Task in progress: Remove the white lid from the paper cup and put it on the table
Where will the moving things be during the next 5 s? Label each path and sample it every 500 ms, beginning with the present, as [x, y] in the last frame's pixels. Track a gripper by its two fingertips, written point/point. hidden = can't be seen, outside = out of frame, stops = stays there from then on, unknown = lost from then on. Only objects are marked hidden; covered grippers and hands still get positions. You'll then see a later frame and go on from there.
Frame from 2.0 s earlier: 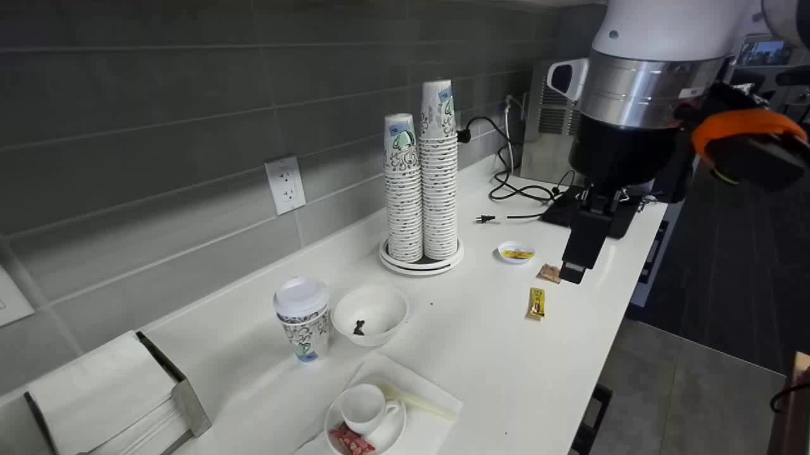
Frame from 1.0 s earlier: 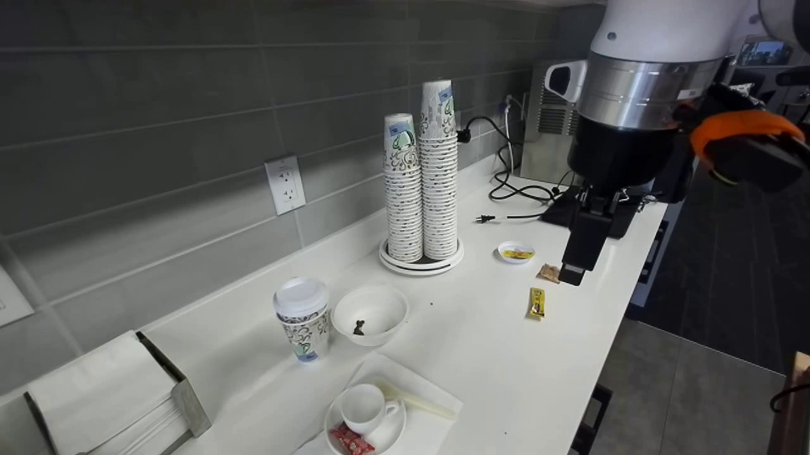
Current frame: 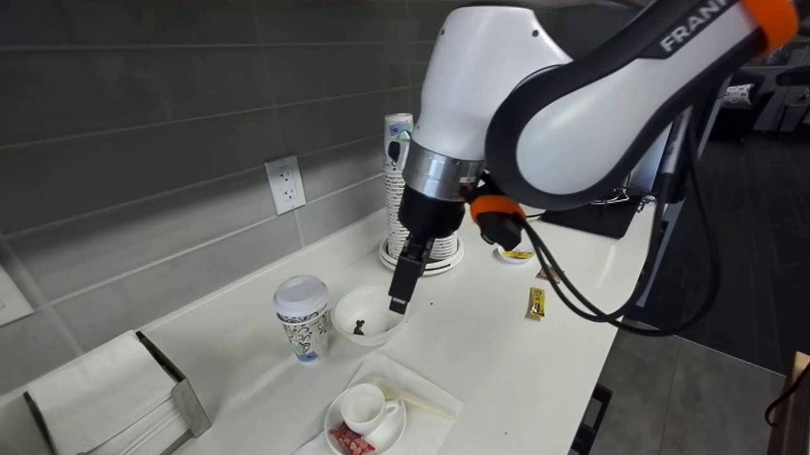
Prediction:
gripper: [415, 272]/[399, 308] [351, 270]/[324, 302] [331, 277]/[302, 310] [334, 274]/[304, 305] [328, 272]/[293, 296] [317, 279]/[275, 301] [319, 279]/[273, 301] [318, 278]/[271, 302] [317, 273]/[269, 297] [324, 267]/[278, 289] [320, 266]/[273, 285]

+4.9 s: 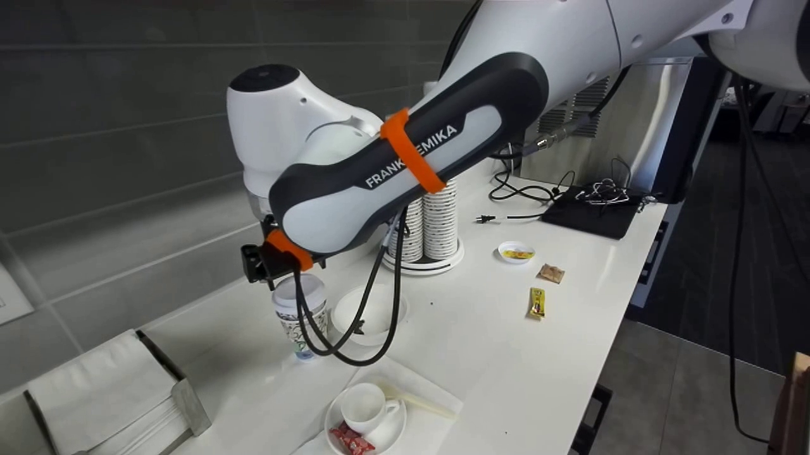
white plastic lid: [299, 294] [296, 294] [291, 294] [286, 293] [284, 292] [285, 292] [287, 292] [285, 287] [282, 280] [278, 272] [295, 266]
gripper: [321, 265]/[274, 285] [320, 271]/[272, 288] [315, 277]/[265, 294] [315, 277]/[266, 294] [311, 277]/[262, 295] [310, 276]/[263, 297] [313, 277]/[267, 298] [309, 280]/[272, 300] [301, 279]/[263, 299] [295, 260]/[253, 283] [308, 243]/[264, 264]

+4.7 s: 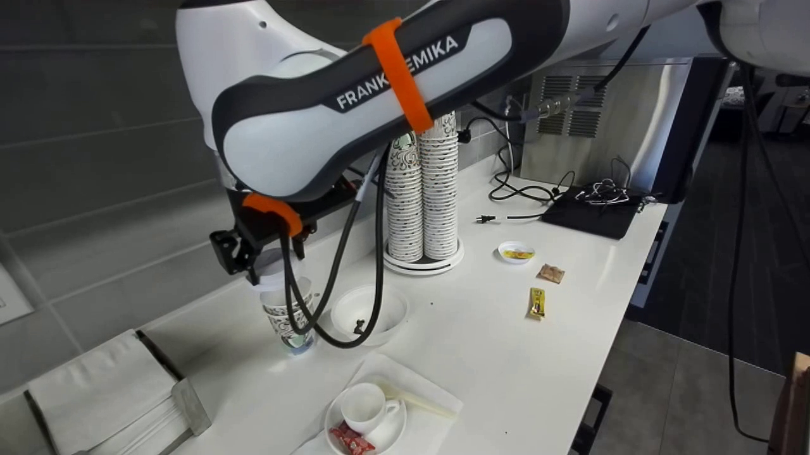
white plastic lid: [277, 269] [304, 264] [337, 260] [401, 256] [456, 251] [456, 253] [462, 252] [475, 263] [485, 266] [495, 269] [491, 280]
gripper: [299, 256]/[257, 279] [317, 237]/[273, 255] [357, 251]/[313, 265] [425, 247]/[379, 254] [479, 244]/[434, 248] [476, 246]/[432, 251] [481, 253]/[443, 255] [494, 267]/[458, 267] [506, 262]/[473, 258] [512, 271]/[480, 268] [510, 273]/[472, 270]

